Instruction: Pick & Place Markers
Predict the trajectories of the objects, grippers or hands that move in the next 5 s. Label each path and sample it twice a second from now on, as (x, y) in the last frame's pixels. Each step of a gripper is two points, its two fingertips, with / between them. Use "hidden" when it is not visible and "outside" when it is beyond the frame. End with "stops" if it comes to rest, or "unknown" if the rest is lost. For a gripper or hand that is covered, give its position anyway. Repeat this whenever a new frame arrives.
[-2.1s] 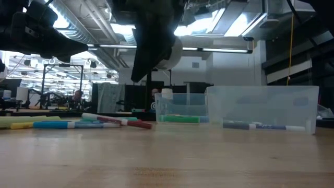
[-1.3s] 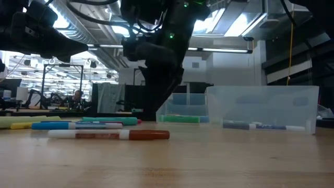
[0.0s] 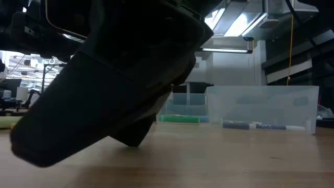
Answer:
robot's left gripper: (88, 49)/(87, 49) (88, 49)/(88, 48) (88, 49)/(88, 48) (88, 48)/(88, 48) (88, 48)/(87, 48) (88, 48)/(87, 48) (88, 48)/(88, 48) (92, 40)/(91, 39) (110, 47)/(110, 45) (118, 59)/(118, 57) (115, 60)/(115, 57)
robot's right gripper: (9, 183)/(9, 183) (110, 109)/(110, 109) (152, 98)/(152, 98) (170, 52)/(170, 52) (138, 59)/(138, 58) (131, 80)/(132, 78) (137, 89)/(140, 91) (179, 49)/(177, 57) (239, 13)/(228, 28) (274, 19)/(258, 32) (287, 31)/(269, 40)

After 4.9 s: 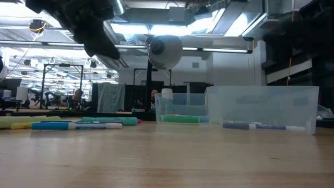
robot's left gripper: (118, 59)/(118, 56) (102, 82)/(102, 80) (100, 79)/(97, 74) (54, 40)/(38, 26) outside outside outside outside (31, 39)/(3, 22) outside outside
robot's right gripper: (285, 30)/(267, 40) (285, 40)/(269, 48) stops

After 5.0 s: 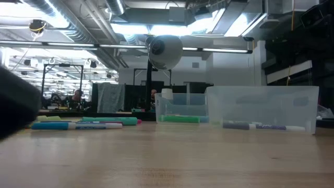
robot's left gripper: outside outside outside outside outside outside (71, 106)/(70, 106) outside outside outside (87, 42)/(74, 36)

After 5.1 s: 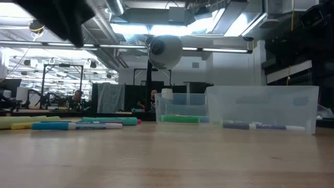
light blue marker: (77, 126) (77, 126) (77, 126) (77, 126) (80, 125) (99, 116) (144, 81) (174, 61) (190, 64) (207, 67) (226, 70)
robot's left gripper: (82, 50)/(70, 45) (69, 100)/(64, 99) (80, 122)/(79, 125) (77, 134)/(77, 136) (79, 134)/(79, 135) (100, 117)/(100, 117) (155, 78)/(156, 77) (173, 65)/(173, 63) (187, 47)/(188, 45) (204, 64)/(205, 64) (230, 74)/(231, 73)

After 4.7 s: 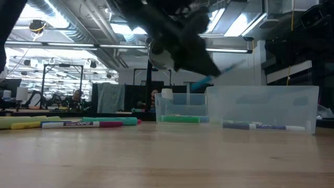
light blue marker: (218, 75) (231, 67) (243, 62) (251, 67) (253, 81) (259, 125) stops
clear plastic bin: (262, 109) (267, 109) (270, 110) stops
robot's left gripper: (217, 77)/(218, 76) (235, 65)/(236, 64) (243, 66)/(245, 65) (249, 71)/(251, 70) (249, 71)/(252, 70) (246, 64)/(250, 61) (201, 39)/(202, 37) (159, 46)/(159, 45) (121, 79)/(122, 79) (90, 109)/(90, 110) (90, 116)/(89, 118)

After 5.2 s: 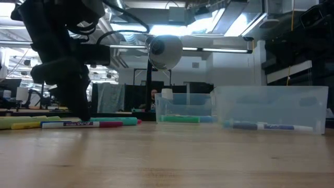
magenta-capped marker: (82, 124) (83, 125) (85, 125) (111, 111) (140, 88) (164, 69) (188, 52) (211, 46) (240, 51) (244, 58) (248, 64)
robot's left gripper: (89, 119)/(89, 121) (89, 129)/(88, 132) (90, 130)/(90, 131) (114, 112)/(114, 113) (143, 87)/(143, 88) (168, 72)/(168, 72) (189, 52)/(190, 52) (212, 47)/(213, 46) (243, 52)/(244, 52) (251, 56)/(252, 56) (251, 64)/(252, 64)

